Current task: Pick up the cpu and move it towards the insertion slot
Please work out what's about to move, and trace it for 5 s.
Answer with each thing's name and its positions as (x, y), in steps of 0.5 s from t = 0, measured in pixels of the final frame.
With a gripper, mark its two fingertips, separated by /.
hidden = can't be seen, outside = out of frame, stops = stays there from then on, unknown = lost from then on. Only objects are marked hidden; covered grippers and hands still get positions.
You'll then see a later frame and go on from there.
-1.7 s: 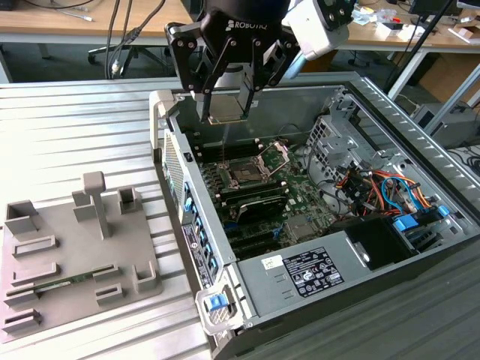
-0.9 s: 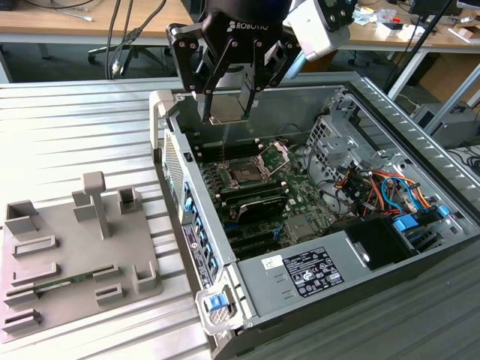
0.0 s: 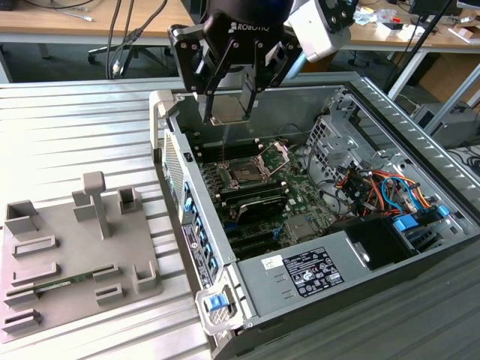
gripper: (240, 125)/(207, 130) (240, 125)/(208, 130) (241, 126)/(209, 131) (242, 126)/(210, 131) (243, 126)/(211, 131) (244, 126)/(212, 131) (245, 126)/(213, 132) stops

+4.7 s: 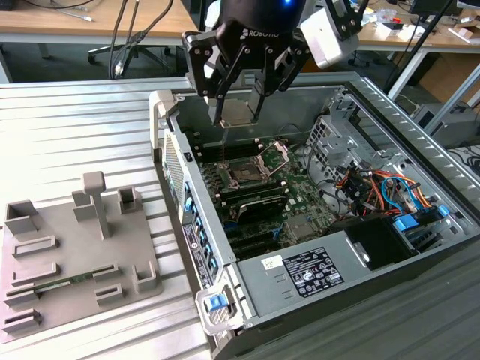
square silver CPU chip: (237, 113) (238, 114) (239, 114) (240, 114) (241, 115) (242, 115) (243, 115) (244, 115) (245, 115) stops
gripper: (248, 127)/(216, 132) (248, 127)/(217, 132) (249, 128)/(218, 132) (250, 128)/(219, 133) (251, 128)/(220, 133) (252, 128)/(221, 133) (253, 128)/(222, 133) (253, 129)/(223, 134) (255, 129)/(224, 134) stops

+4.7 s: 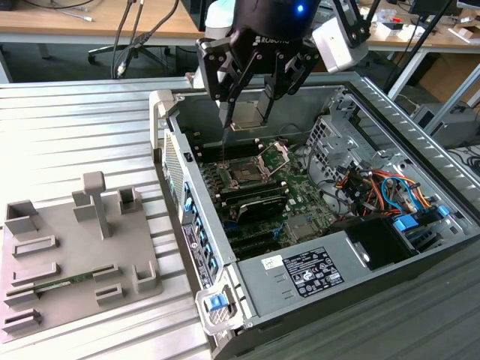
gripper: (256, 129)/(226, 134) (257, 129)/(227, 134) (258, 130)/(228, 135) (259, 130)/(229, 135) (260, 130)/(230, 135) (261, 130)/(232, 135) (262, 130)/(232, 135) (263, 130)/(234, 135) stops

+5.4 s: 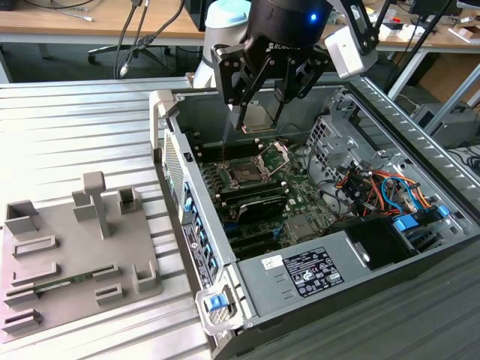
square silver CPU chip: (257, 119) (257, 119) (258, 119) (259, 119) (261, 120) (262, 120) (263, 121) stops
gripper: (266, 131)/(237, 136) (267, 131)/(238, 136) (268, 131)/(239, 136) (268, 131)/(240, 136) (270, 132)/(241, 137) (270, 132)/(242, 137) (271, 132)/(243, 137) (273, 132)/(245, 137) stops

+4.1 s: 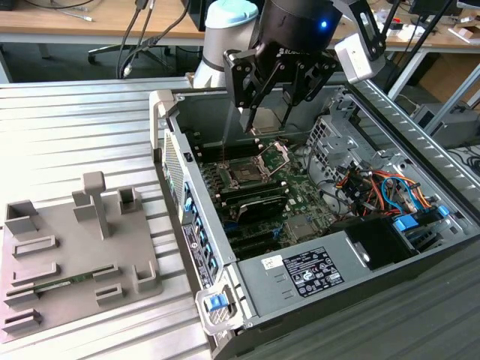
square silver CPU chip: (266, 121) (267, 121) (267, 121) (268, 120) (269, 120) (270, 119) (273, 118) (275, 118) (277, 117) stops
gripper: (274, 132)/(246, 137) (275, 133)/(247, 137) (275, 132)/(247, 137) (276, 131)/(248, 136) (277, 130)/(250, 135) (278, 130)/(251, 134) (280, 129)/(253, 133) (282, 128)/(255, 132) (283, 127)/(257, 132) (285, 127)/(259, 131) (286, 126)/(260, 130)

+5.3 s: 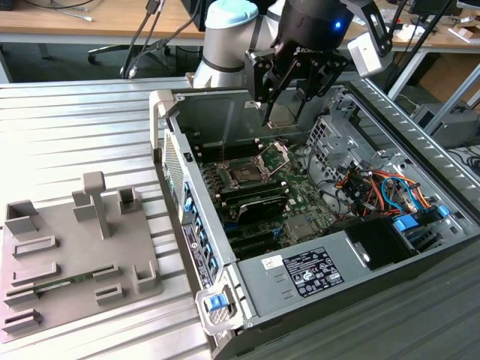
square silver CPU chip: (281, 115) (282, 115) (283, 115) (285, 114) (286, 114) (288, 114) (290, 113) (292, 112) (294, 111) stops
gripper: (287, 126)/(262, 130) (289, 125)/(263, 129) (290, 125)/(265, 129) (292, 124)/(266, 128) (293, 124)/(268, 128) (294, 123)/(269, 127) (296, 122)/(271, 127) (298, 121)/(273, 125) (299, 121)/(275, 125) stops

